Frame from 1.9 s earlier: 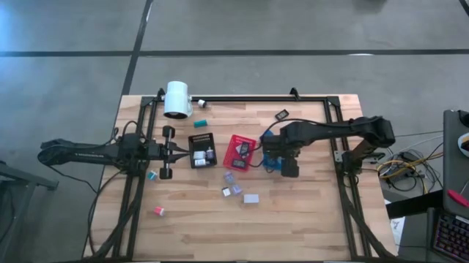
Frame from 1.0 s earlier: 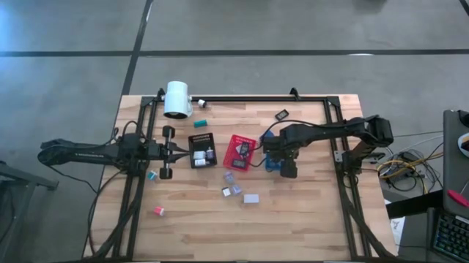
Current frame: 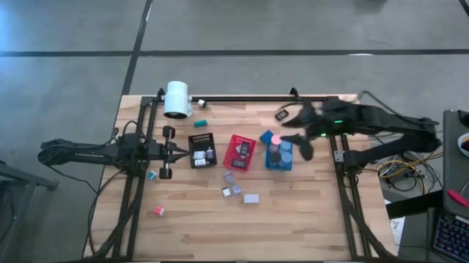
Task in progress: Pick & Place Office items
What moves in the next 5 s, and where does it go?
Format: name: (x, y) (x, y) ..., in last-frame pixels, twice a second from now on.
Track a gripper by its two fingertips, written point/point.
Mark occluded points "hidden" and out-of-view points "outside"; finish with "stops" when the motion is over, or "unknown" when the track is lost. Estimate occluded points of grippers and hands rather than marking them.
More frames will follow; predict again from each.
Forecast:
robot's left gripper: (191, 153)/(191, 154) (191, 150)/(191, 151) (191, 150)/(191, 150) (191, 147)/(191, 147) stops
robot's right gripper: (280, 138)/(281, 127) (296, 140)/(296, 136) (299, 147)/(299, 147) (298, 150)/(298, 150) (295, 153)/(295, 153) (295, 151)/(295, 151) (292, 144)/(292, 144) (269, 156)/(269, 156) (257, 171)/(257, 171) (250, 178)/(250, 178) (246, 184)/(246, 180)

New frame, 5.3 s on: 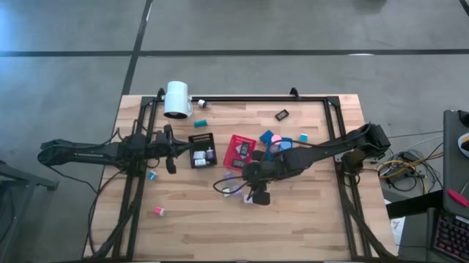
white rectangular box: (251, 199) hidden hidden hidden hidden (248, 188) (271, 161) (295, 151) stops
robot's left gripper: (193, 145)/(193, 145) (193, 144)/(193, 144) (193, 146)/(193, 146) (193, 146)/(193, 146) (193, 146)/(193, 146) (193, 146)/(193, 146) (193, 146)/(193, 146) (193, 145)/(193, 145) (193, 144)/(193, 144) (190, 142)/(190, 142) (187, 138)/(187, 138)
robot's right gripper: (247, 186)/(247, 179) (246, 190)/(246, 179) (251, 204)/(251, 190) (253, 206)/(253, 193) (253, 203)/(252, 197) (247, 194)/(246, 187) (273, 166)/(271, 158) (293, 160)/(292, 152) stops

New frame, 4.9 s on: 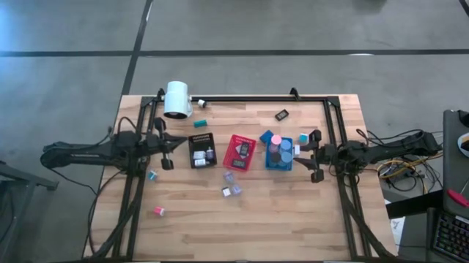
white rectangular box: (297, 150) (297, 150) (296, 145) (264, 145) (243, 149) hidden hidden hidden hidden (237, 161) (237, 161)
robot's right gripper: (293, 157)/(293, 150) (293, 157)/(293, 150) (292, 152)/(292, 145) (263, 146)/(265, 139) (244, 155)/(245, 149) (238, 162)/(239, 156) (239, 163)/(239, 157) (239, 167)/(239, 158) (233, 159)/(233, 150) (279, 152)/(279, 152) (291, 155)/(291, 155)

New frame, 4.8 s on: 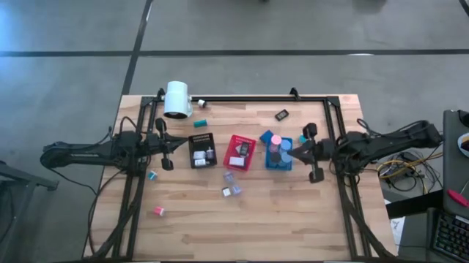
pink and white stamp: (159, 211) (159, 211) (159, 211) (159, 211) (159, 211) (159, 211) hidden hidden hidden (188, 183) (183, 161)
robot's left gripper: (188, 139)/(188, 139) (188, 139)/(188, 139) (188, 139)/(188, 139) (179, 143)/(179, 143) (162, 172)/(162, 173) (163, 200)/(161, 209) (162, 205)/(157, 219) (163, 206)/(158, 219) (162, 211)/(160, 217) (192, 182)/(189, 189) (184, 143)/(184, 149)
robot's right gripper: (288, 153)/(288, 153) (293, 154)/(293, 154) (299, 150)/(299, 150) (298, 152)/(298, 152) stops

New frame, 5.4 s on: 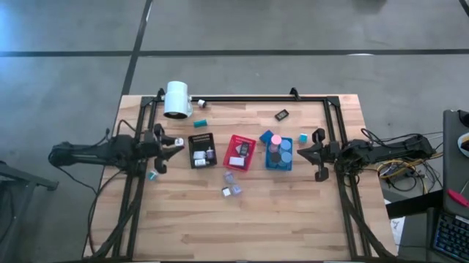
pink and white stamp: (179, 142) (180, 143) (176, 133) hidden hidden hidden hidden (204, 145) stops
robot's left gripper: (183, 140)/(184, 146) (183, 141)/(184, 147) (180, 136)/(181, 141) (194, 127)/(197, 133) (206, 138)/(208, 144) (204, 141)/(206, 146) (203, 140)/(207, 148) (203, 131)/(205, 142) (186, 128)/(186, 128) (190, 135)/(190, 135) (191, 138)/(191, 138)

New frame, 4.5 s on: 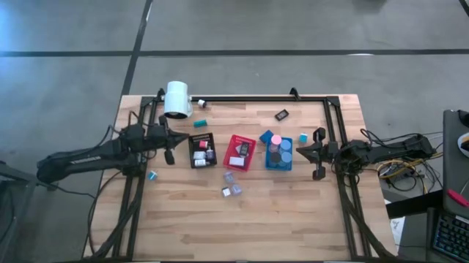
robot's left gripper: (190, 135)/(190, 135) (191, 138)/(191, 138) (191, 139)/(191, 139) (191, 139)/(191, 139) (192, 142)/(192, 142) (192, 141)/(192, 141) (192, 142)/(192, 142) stops
robot's right gripper: (296, 150)/(296, 150) (296, 150)/(296, 150) (296, 150)/(296, 150) (296, 150)/(296, 150) (296, 149)/(296, 149) (289, 148)/(289, 148) (258, 161)/(258, 161) (239, 180)/(239, 180) (232, 194)/(237, 189) (230, 195)/(241, 187) (232, 193)/(241, 186)

